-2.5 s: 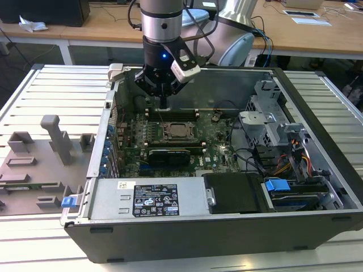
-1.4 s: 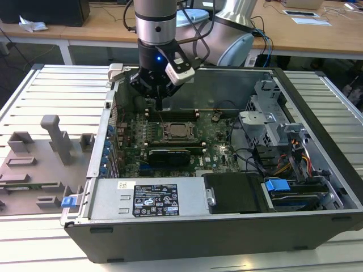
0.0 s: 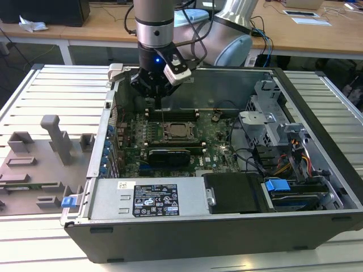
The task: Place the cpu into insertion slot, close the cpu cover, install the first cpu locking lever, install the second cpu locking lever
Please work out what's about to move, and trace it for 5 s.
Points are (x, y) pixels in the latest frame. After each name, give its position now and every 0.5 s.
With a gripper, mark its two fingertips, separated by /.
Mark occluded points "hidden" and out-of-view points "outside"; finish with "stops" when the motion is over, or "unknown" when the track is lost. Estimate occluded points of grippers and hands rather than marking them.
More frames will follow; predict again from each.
first metal CPU locking lever: (162, 115) (164, 115) (169, 116) (175, 117) stops
gripper: (157, 108)/(157, 108) (161, 108)/(161, 108) (166, 109)/(165, 109) (168, 109)/(168, 109) (169, 109)/(169, 109) (169, 109)/(169, 109) (169, 110)/(169, 110) (169, 111)/(168, 111) stops

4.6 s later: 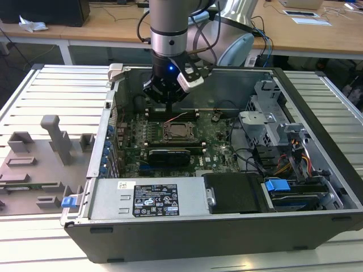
gripper: (169, 113)/(168, 113) (169, 114)/(168, 114) (169, 115)/(168, 115) (168, 117)/(168, 117) (168, 118)/(168, 118) (168, 119)/(168, 119) (168, 120)/(168, 121) (168, 122)/(168, 122) stops

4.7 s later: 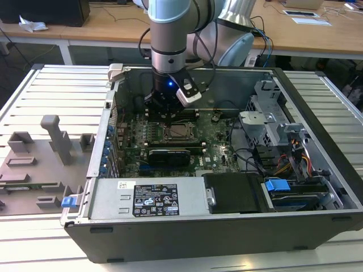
gripper: (168, 124)/(168, 124) (171, 124)/(170, 124) (176, 123)/(175, 123) (180, 123)/(179, 123) (181, 122)/(181, 122) (181, 121)/(180, 121) (179, 121)/(179, 121) (179, 120)/(179, 120) (182, 120)/(181, 120) stops

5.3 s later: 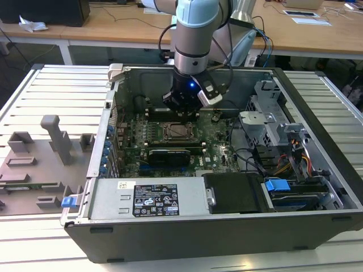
gripper: (184, 122)/(183, 122) (184, 120)/(184, 120) (185, 127)/(184, 127) (185, 130)/(185, 130) (186, 125)/(185, 125) (186, 121)/(186, 121) (186, 118)/(186, 119) (187, 117)/(186, 117) stops

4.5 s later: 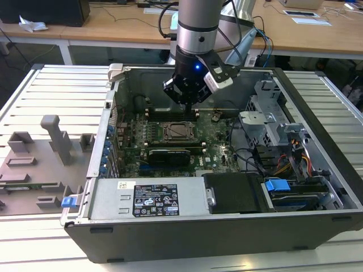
gripper: (187, 115)/(187, 115) (187, 114)/(187, 114) (187, 115)/(187, 115) (187, 115)/(187, 115) (187, 117)/(187, 117) (187, 119)/(187, 119) (188, 121)/(187, 121) (188, 123)/(188, 123) (188, 126)/(188, 126) stops

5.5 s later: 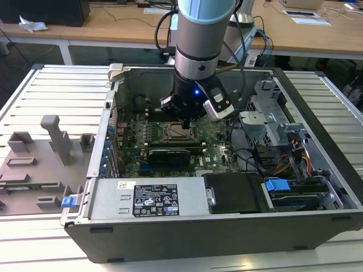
gripper: (186, 127)/(185, 127) (185, 130)/(185, 130) (185, 133)/(185, 134) (180, 138)/(180, 138) (177, 141)/(177, 141) (176, 142)/(176, 142) (171, 141)/(170, 141) (162, 140)/(162, 140) stops

